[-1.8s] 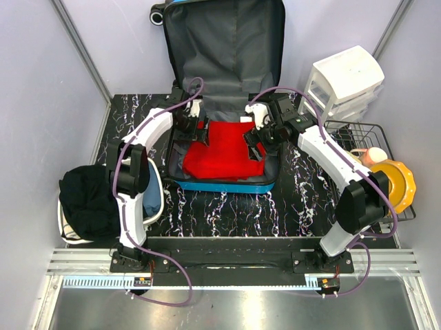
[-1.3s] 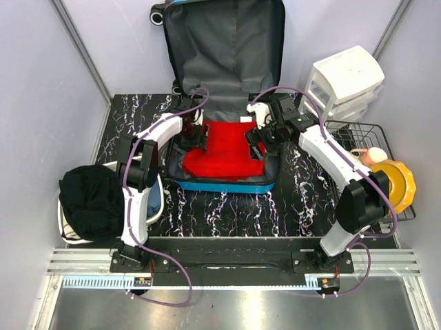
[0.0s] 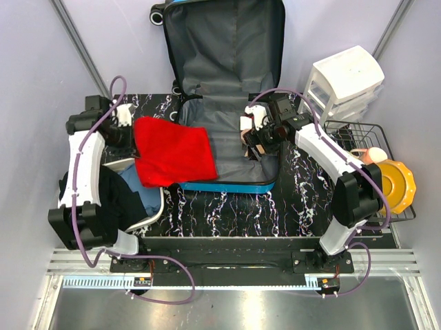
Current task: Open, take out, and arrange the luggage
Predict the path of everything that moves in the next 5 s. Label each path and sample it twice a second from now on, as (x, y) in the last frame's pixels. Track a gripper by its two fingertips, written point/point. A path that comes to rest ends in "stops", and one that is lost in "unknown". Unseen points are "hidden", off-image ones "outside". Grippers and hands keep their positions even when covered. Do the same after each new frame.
red folded cloth: (172, 152) (121, 174) (96, 193) stops
white drawer organizer: (341, 88) (341, 88) (341, 88) (341, 88) (341, 88) (341, 88) (337, 90) (333, 93) stops
robot's left gripper: (138, 157)/(138, 157) (78, 185)/(78, 185) (43, 210)/(58, 212) (57, 171)/(84, 183) (100, 121)/(125, 135) (156, 122)/(173, 134) (162, 118)/(180, 126) (165, 115)/(183, 122) (168, 112)/(185, 119) stops
robot's right gripper: (249, 159)/(263, 148) (247, 162)/(261, 153) (247, 165)/(260, 155) (243, 143)/(258, 131) (285, 108)/(305, 99) (320, 91)/(343, 85) (305, 92)/(323, 92) (302, 75)/(320, 75) (318, 117)/(327, 115) (312, 110)/(321, 109) (282, 115)/(299, 100)

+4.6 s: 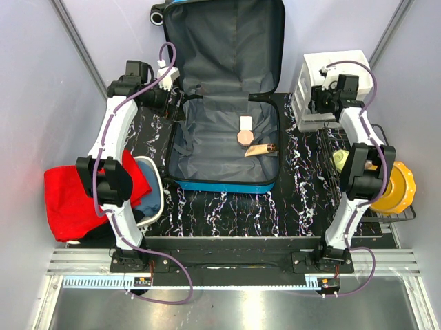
beige cosmetic tube: (260, 149) (260, 149) (260, 148) (259, 147) (258, 130) (243, 96) (230, 86) (225, 89) (225, 94) (231, 101) (232, 103)
pink octagonal compact: (245, 138) (245, 138) hidden hidden (222, 134) (221, 143) (220, 148) stops
robot's left gripper: (169, 111)/(186, 118) (170, 112)/(187, 119) (166, 117)/(184, 122) (159, 117)/(178, 120) (142, 97)/(161, 96) (201, 105)/(215, 108) (226, 105)/(239, 105) (232, 102)/(236, 101) (225, 109)/(226, 109) (235, 123)/(233, 123) (234, 124)/(231, 124)
robot's right gripper: (309, 106)/(321, 105) (261, 126)/(273, 106) (250, 158)/(253, 139) (257, 158)/(258, 145) (253, 128)/(254, 128) (239, 88)/(240, 87) (232, 85)/(232, 85) (223, 84)/(230, 84) (247, 79)/(254, 75) (234, 92)/(233, 84) (233, 97)/(232, 96)

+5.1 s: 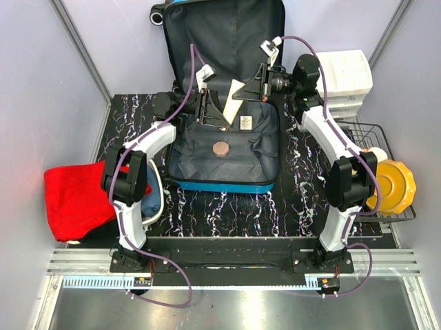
beige cosmetic tube: (232, 104) (254, 85) (296, 73) (338, 55) (349, 50) (351, 42) (347, 46) (345, 49) hidden (345, 49) (345, 49)
robot's left gripper: (233, 125)/(230, 125) (214, 99)/(209, 98) (209, 104)/(202, 98) (174, 98)/(193, 96) (140, 81)/(165, 83) (144, 92)/(168, 94) (154, 99)/(177, 101) (159, 93)/(181, 98) (162, 97)/(183, 100) (158, 106)/(180, 108) (157, 109)/(179, 110)
robot's right gripper: (233, 97)/(233, 97) (259, 77)/(259, 77) (303, 66)/(303, 66) (339, 53)/(339, 53) (360, 38)/(360, 38) (358, 34)/(358, 34) (352, 39)/(352, 39) (339, 42)/(358, 40) (281, 54)/(300, 49) (244, 110)/(263, 108) (237, 116)/(256, 116)

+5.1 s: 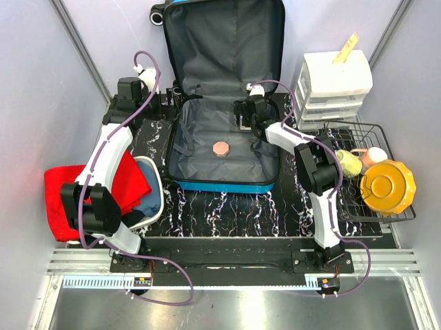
small white box: (246, 123) hidden hidden (218, 102) (211, 120) (208, 127) (204, 135) (202, 135) (200, 131) (197, 127) (201, 122)
robot's left gripper: (157, 109)/(178, 111) (157, 109)/(179, 111) (167, 110)/(185, 111) (194, 101)/(197, 103) (199, 112)/(200, 119) (205, 126)/(205, 139) (211, 132)/(208, 148) (211, 139)/(209, 150) (204, 133)/(204, 144) (204, 122)/(205, 135) (210, 114)/(213, 129)
robot's right gripper: (237, 118)/(256, 117) (241, 123)/(255, 123) (237, 122)/(246, 118) (216, 111)/(222, 98) (211, 128)/(214, 115) (208, 135)/(210, 122) (205, 147)/(206, 134) (203, 149)/(204, 137) (220, 127)/(228, 99) (226, 113)/(235, 99) (221, 100)/(225, 103)

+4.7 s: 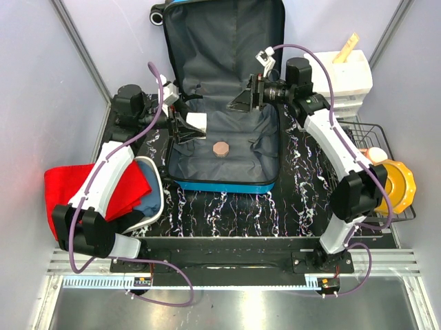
small white box: (196, 125) (204, 120) (211, 117) (212, 115) (251, 88) (338, 62) (329, 73) (323, 82) stops
robot's left gripper: (204, 119)/(206, 132) (211, 110)/(215, 126) (218, 111)/(221, 126) (218, 108)/(221, 124) (202, 98)/(212, 119) (200, 98)/(211, 118) stops
robot's right gripper: (226, 107)/(234, 104) (220, 104)/(223, 112) (214, 110)/(216, 118) (214, 111)/(215, 116) (259, 74)/(262, 80) (343, 54)/(349, 63) (326, 71)/(331, 81) (327, 69)/(336, 87) (337, 60)/(346, 69) (327, 90)/(332, 90) (324, 83)/(329, 83)

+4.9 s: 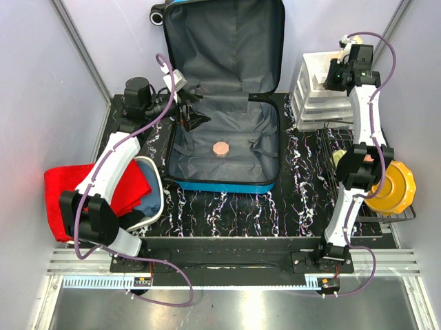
small white box: (322, 81) (320, 74) (318, 71) stops
pink octagonal compact: (220, 148) (220, 148) (220, 148) (220, 148) (220, 148) (220, 148) (221, 148) (234, 132) (274, 89) (322, 73) (320, 82)
robot's left gripper: (199, 100)/(210, 117) (196, 106)/(208, 120) (193, 115)/(206, 128) (181, 113)/(196, 121) (175, 115)/(191, 122) (173, 116)/(190, 122) (172, 117)/(188, 123) (172, 116)/(188, 122) (176, 114)/(191, 121) stops
robot's right gripper: (324, 85)/(329, 85) (317, 79)/(326, 80) (307, 69)/(327, 68) (246, 100)/(261, 86) (216, 147)/(228, 134) (216, 152)/(229, 140) (214, 156)/(228, 144) (222, 150)/(232, 141) (281, 76)/(297, 70) (314, 73)/(332, 72) (312, 80)/(329, 79)

